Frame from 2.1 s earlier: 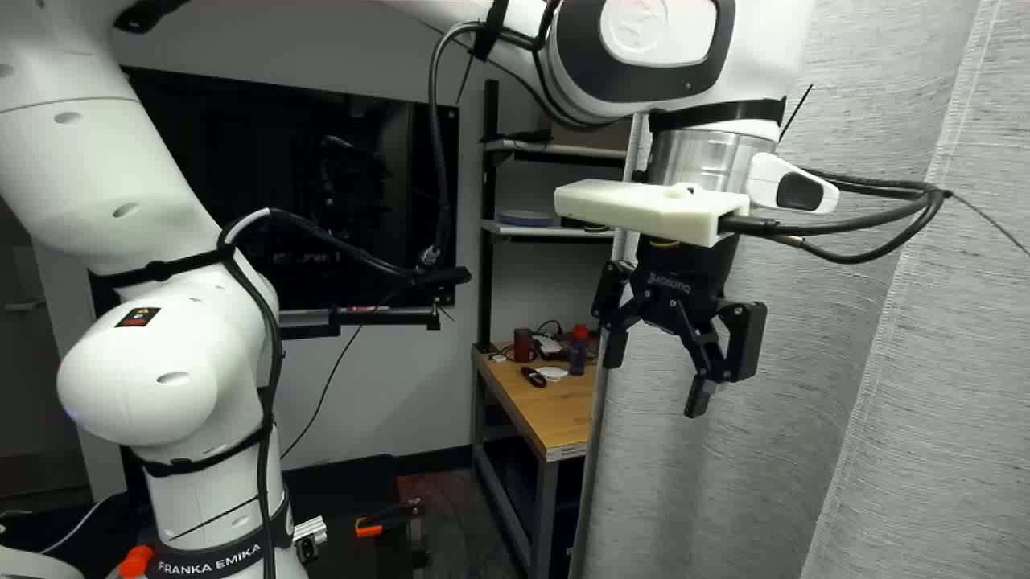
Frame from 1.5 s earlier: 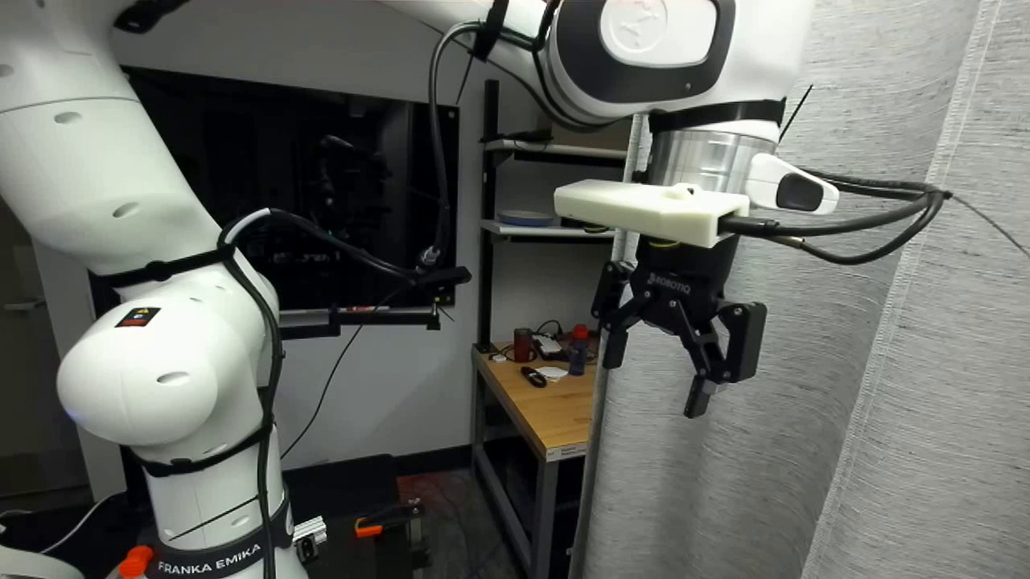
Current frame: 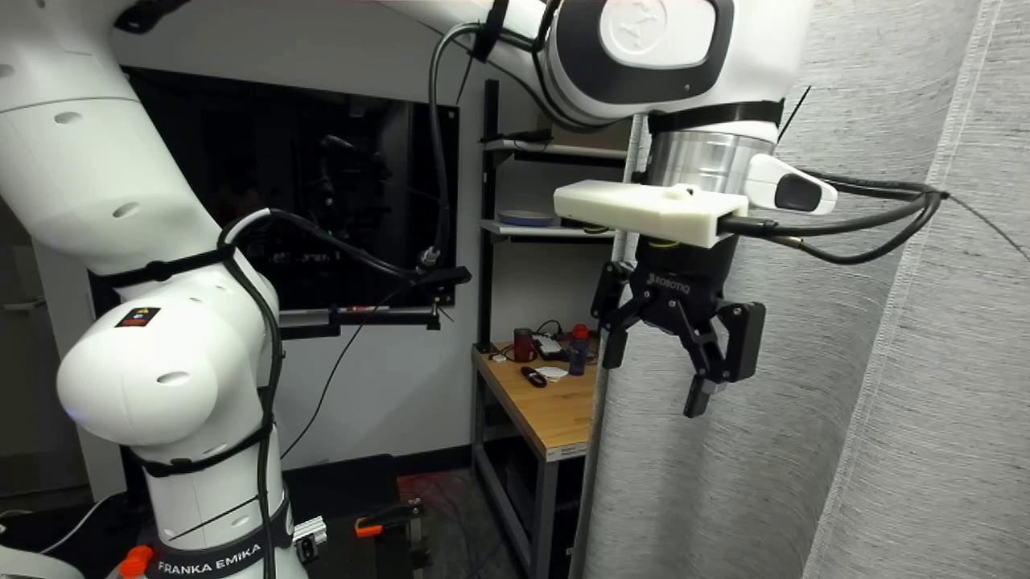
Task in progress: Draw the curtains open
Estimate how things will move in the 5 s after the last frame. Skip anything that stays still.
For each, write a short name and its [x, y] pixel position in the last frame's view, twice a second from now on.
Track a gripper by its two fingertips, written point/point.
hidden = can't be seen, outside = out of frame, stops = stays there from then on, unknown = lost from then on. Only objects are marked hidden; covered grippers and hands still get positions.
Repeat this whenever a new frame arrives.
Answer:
black two-finger gripper: [612, 363]/[694, 413] [623, 365]/[707, 402] [620, 365]/[703, 390] [598, 361]/[676, 376] [577, 354]/[647, 363] [567, 351]/[635, 358] [558, 350]/[621, 359] [545, 341]/[600, 355] [565, 320]/[619, 330] [574, 308]/[629, 310] [566, 301]/[620, 301]

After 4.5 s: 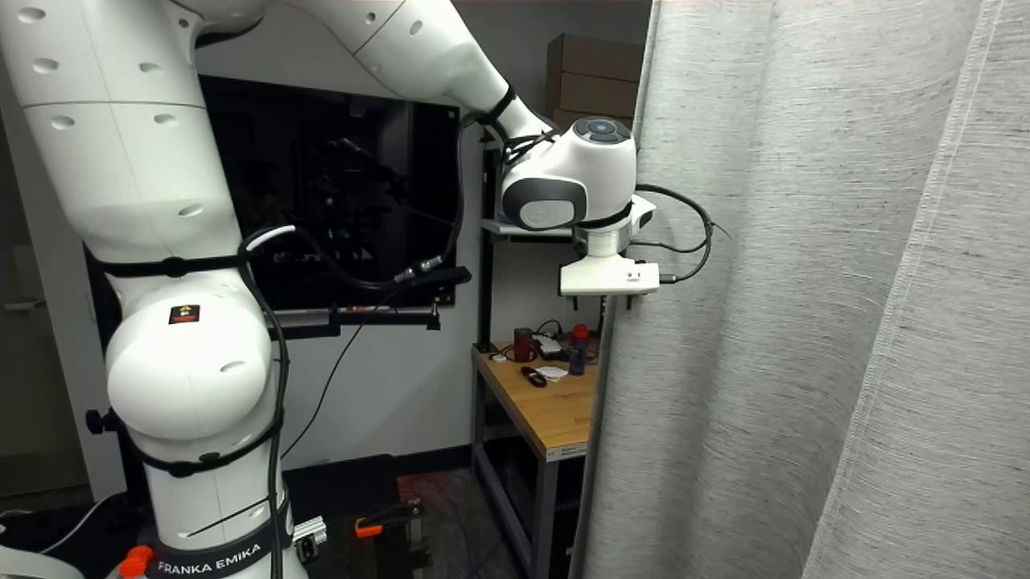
grey fabric curtain: [824, 296] [824, 296] [824, 296] [828, 296] [833, 296] [837, 296] [842, 296] [861, 302] [895, 315] [938, 339] [991, 497]
black two-finger gripper: [575, 309]/[629, 310] [567, 302]/[621, 302] [563, 292]/[616, 291] [595, 269]/[646, 267] [626, 263]/[672, 260] [646, 268]/[690, 264] [664, 270]/[709, 267] [717, 268]/[766, 266] [810, 260]/[867, 261] [932, 251]/[1001, 246] outside

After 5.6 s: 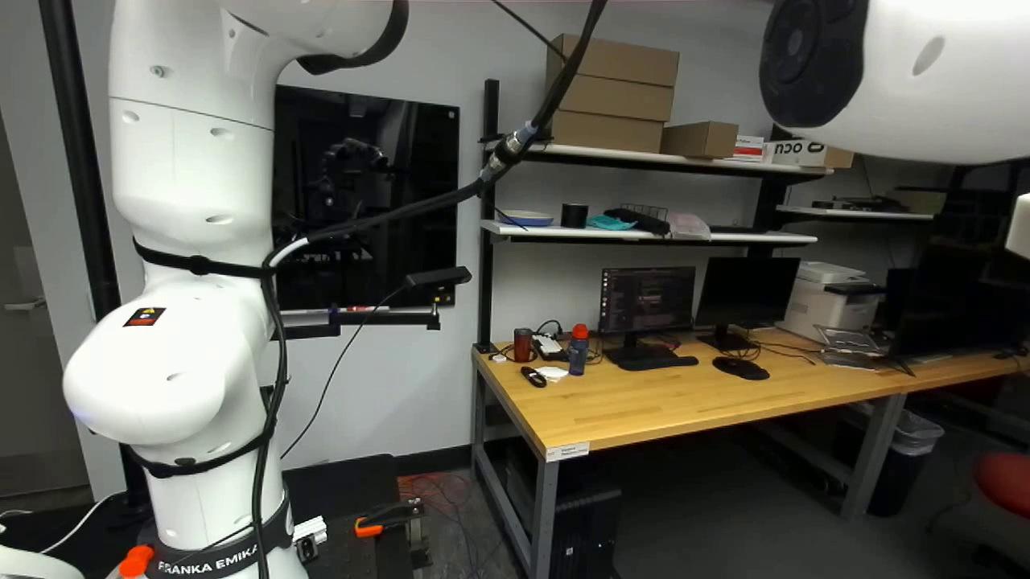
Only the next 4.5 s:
grey fabric curtain: hidden hidden [1020, 362] [959, 346] [898, 331] [852, 316] [863, 305] [882, 299] stops
black two-finger gripper: outside outside outside outside outside [732, 317]/[777, 338] [681, 336]/[722, 358] [627, 331]/[664, 351] [596, 312]/[632, 331] [592, 309]/[628, 328]

